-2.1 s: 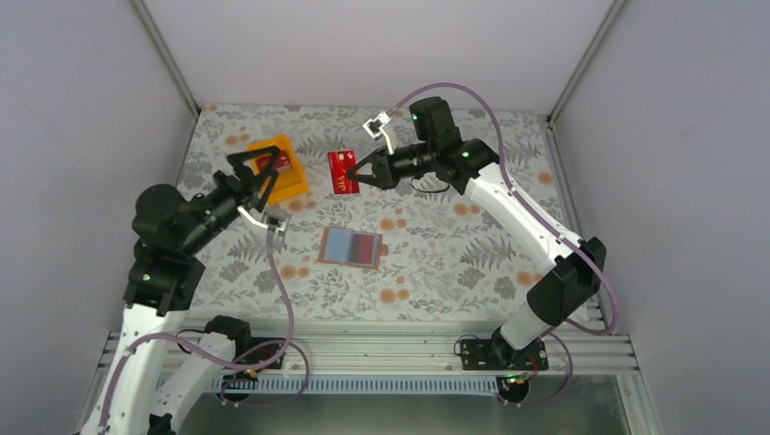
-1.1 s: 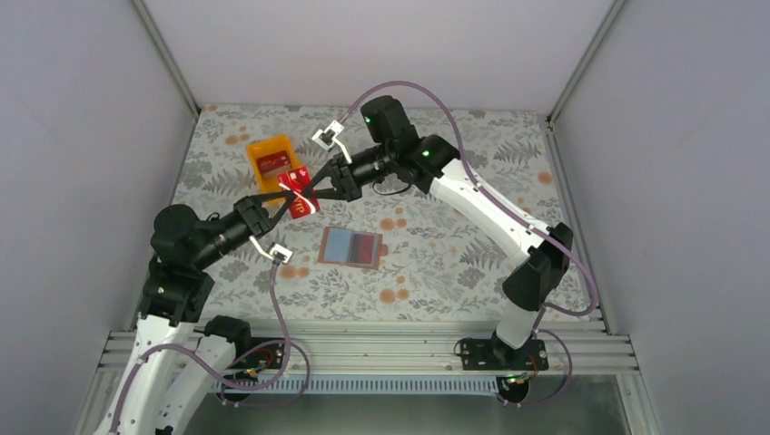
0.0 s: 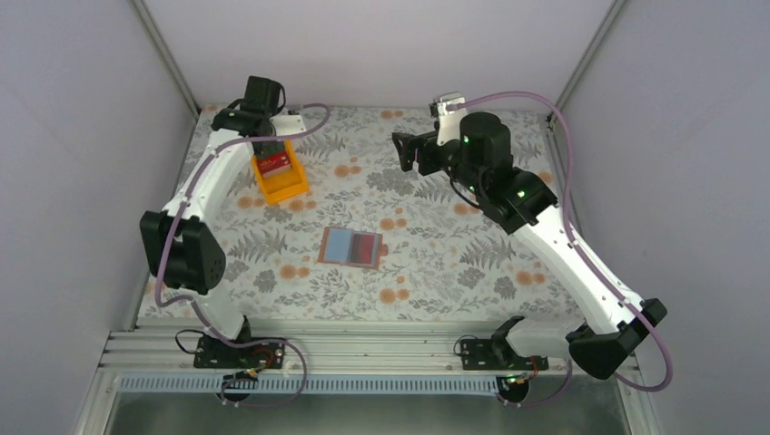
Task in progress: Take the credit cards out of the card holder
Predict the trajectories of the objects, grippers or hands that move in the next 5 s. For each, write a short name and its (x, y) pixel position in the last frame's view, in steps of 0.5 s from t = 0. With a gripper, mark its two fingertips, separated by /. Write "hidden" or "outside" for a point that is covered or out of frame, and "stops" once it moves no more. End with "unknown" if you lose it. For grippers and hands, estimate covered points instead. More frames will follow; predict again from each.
robot's left gripper: (269, 135)/(269, 135) (264, 148)/(264, 148) (270, 148)/(270, 148) (271, 157)/(271, 157) (268, 148)/(276, 163) (266, 130)/(278, 151) (274, 149)/(288, 168) (275, 173)/(282, 181) (277, 174)/(281, 178) (273, 164)/(277, 168) (269, 145)/(274, 149)
robot's right gripper: (394, 135)/(435, 125) (399, 135)/(439, 126) (402, 134)/(442, 125) (401, 135)/(440, 125) (400, 138)/(439, 128) (398, 142)/(436, 132) (378, 167)/(408, 156) (370, 178)/(398, 168) stops

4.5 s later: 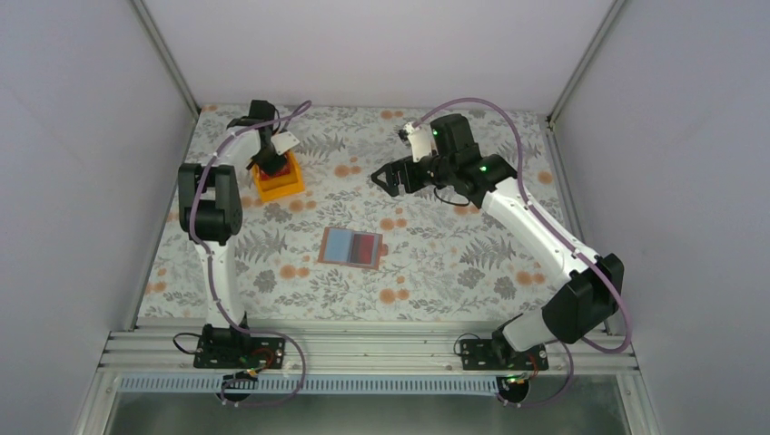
card holder with clear sleeves: (351, 248) (351, 248) (351, 248) (351, 248) (348, 248) (346, 248) (345, 248) (345, 247) (347, 246) (348, 243) (345, 229)
robot's left gripper: (273, 163)/(277, 167) (270, 145)/(274, 149) (292, 158)/(300, 167) (309, 241)/(316, 252) (319, 243)/(325, 254) stops
robot's right gripper: (373, 177)/(401, 167) (373, 177)/(402, 167) (365, 221)/(383, 219) (361, 250)/(376, 251) (357, 249)/(369, 250) (354, 247)/(361, 248) (353, 246)/(360, 247) (352, 243)/(359, 242) (345, 241)/(353, 240) (339, 244)/(349, 242) (345, 241)/(346, 241)

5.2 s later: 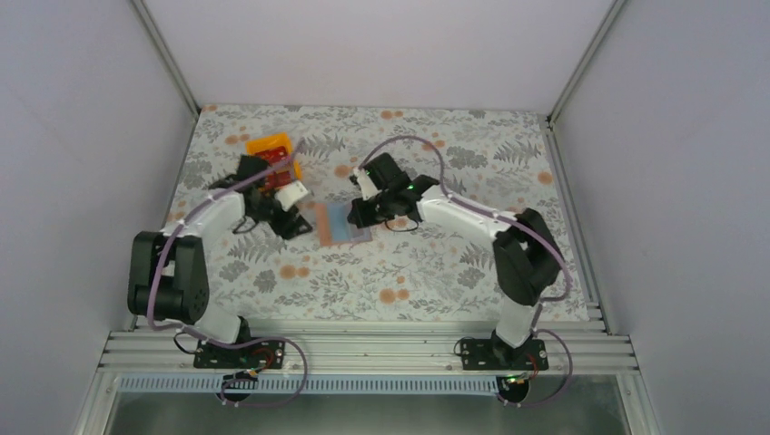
second red credit card: hidden hidden hidden hidden (345, 160) (349, 165) (356, 174) (355, 169) (351, 152) stops
card holder with clear sleeves: (343, 222) (344, 203) (346, 184) (343, 174) (336, 170) (336, 170) (339, 174) (340, 169) (338, 148) stops
robot's left gripper: (301, 212)/(313, 229) (322, 167)/(331, 189) (334, 160)/(347, 180) (335, 151)/(349, 170) (333, 153)/(347, 168) (329, 154)/(335, 161) (335, 168)/(335, 168) (330, 161)/(331, 162) (323, 141)/(324, 142) stops
robot's right gripper: (350, 220)/(350, 220) (360, 174)/(360, 174) (353, 176)/(353, 176) (341, 174)/(341, 174) (340, 169)/(341, 169) (342, 168)/(342, 168) (347, 169)/(358, 164) (364, 178)/(374, 158) (367, 188)/(370, 163) (367, 185)/(368, 159) (356, 182)/(356, 168)

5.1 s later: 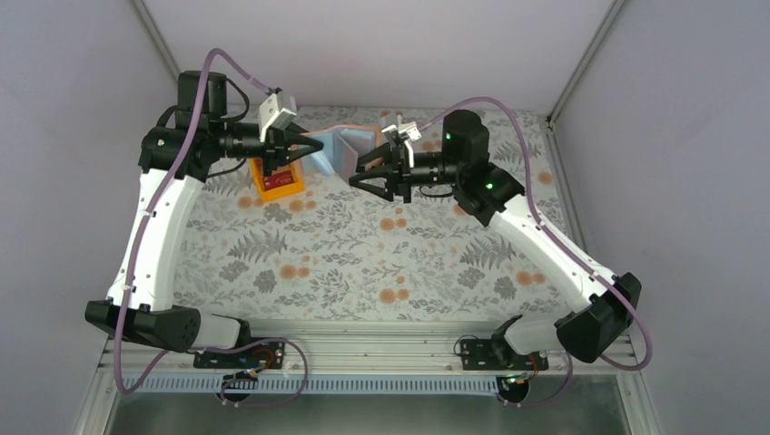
second red credit card: (347, 157) (331, 156) (322, 162) (333, 166) (328, 172) (323, 178) (333, 179) (342, 174) (334, 171) stops
robot's left gripper: (322, 143)/(323, 144) (322, 144)/(323, 145) (322, 145)/(322, 146) (322, 151)/(322, 153) (321, 154)/(321, 155) (321, 156)/(321, 158) (318, 139)/(321, 160) (321, 152)/(319, 185) (326, 160)/(324, 177) (325, 169)/(325, 170) (325, 170)/(324, 172)
robot's right gripper: (349, 182)/(350, 170) (326, 177)/(331, 163) (323, 171)/(330, 157) (329, 170)/(343, 148) (320, 182)/(328, 163) (324, 184)/(324, 182) (338, 182)/(339, 181) (347, 177)/(347, 176) (336, 174)/(336, 173) (346, 176)/(348, 166) (345, 176)/(347, 170)

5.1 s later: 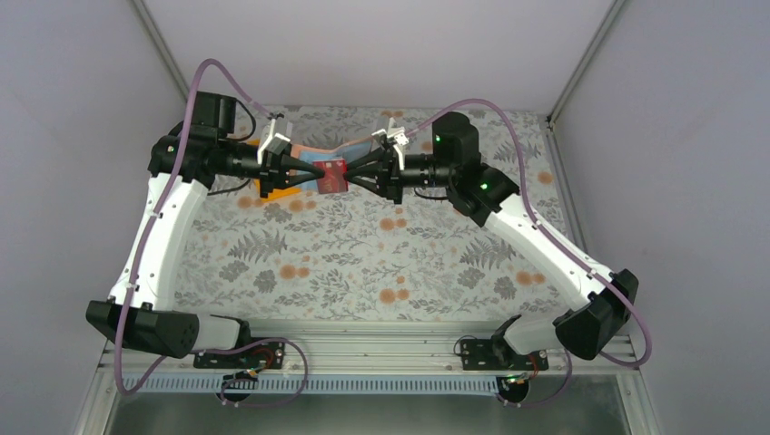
second red credit card: (331, 175) (332, 177) (334, 177) (340, 177) (351, 172) (371, 160) (390, 149) (383, 153) (378, 153) (368, 155) (348, 158)
card holder with clear sleeves: (332, 162) (333, 164) (334, 167) (336, 169) (340, 182) (347, 210) (354, 238) (356, 248) stops
robot's left gripper: (325, 170)/(324, 172) (324, 170)/(324, 172) (326, 170)/(324, 178) (325, 173)/(325, 174) (326, 173)/(326, 174) (334, 198)/(334, 198) (352, 236)/(352, 236) (343, 237)/(354, 237) (333, 196)/(345, 212) (294, 98)/(315, 147) (292, 139)/(293, 160)
robot's right gripper: (345, 176)/(347, 170) (340, 178)/(340, 177) (343, 179)/(343, 179) (347, 180)/(348, 179) (356, 178)/(356, 177) (408, 149)/(408, 148) (398, 154)/(398, 153) (391, 159)/(391, 158) (387, 154)/(387, 154) (377, 160)/(377, 159) (359, 160)/(359, 159)

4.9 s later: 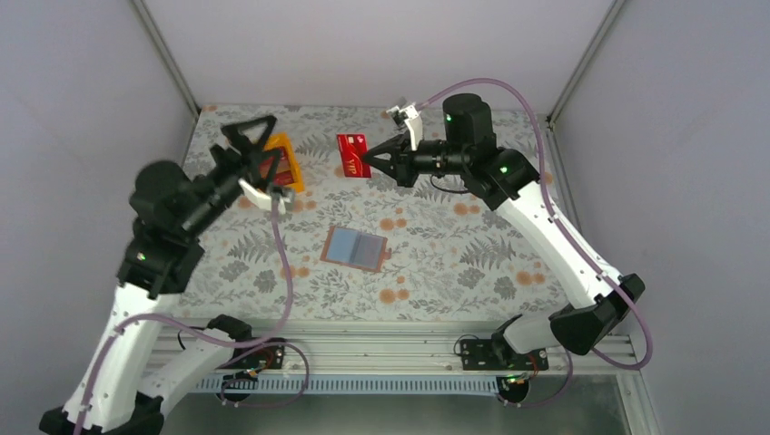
second red credit card: (354, 155) (320, 169) (308, 178) (299, 179) (282, 165) (273, 160) (274, 163) (274, 166) (274, 165) hidden hidden
robot's left gripper: (277, 117)/(284, 149) (306, 170)/(303, 173) (307, 175)/(306, 176) (294, 175)/(294, 175) (270, 144)/(270, 144) (269, 144)/(269, 144) (267, 150)/(267, 150) (264, 146)/(266, 150) (262, 132)/(272, 151) (268, 113)/(282, 135) (323, 213)/(337, 230)
robot's right gripper: (362, 159)/(363, 159) (330, 172)/(331, 172) (317, 179)/(318, 179) (317, 177)/(332, 160) (381, 144)/(415, 134) (390, 144)/(423, 137) (388, 148)/(420, 142) (389, 147)/(420, 141) (390, 147)/(421, 141) (389, 151)/(411, 148) (365, 233)/(381, 232)

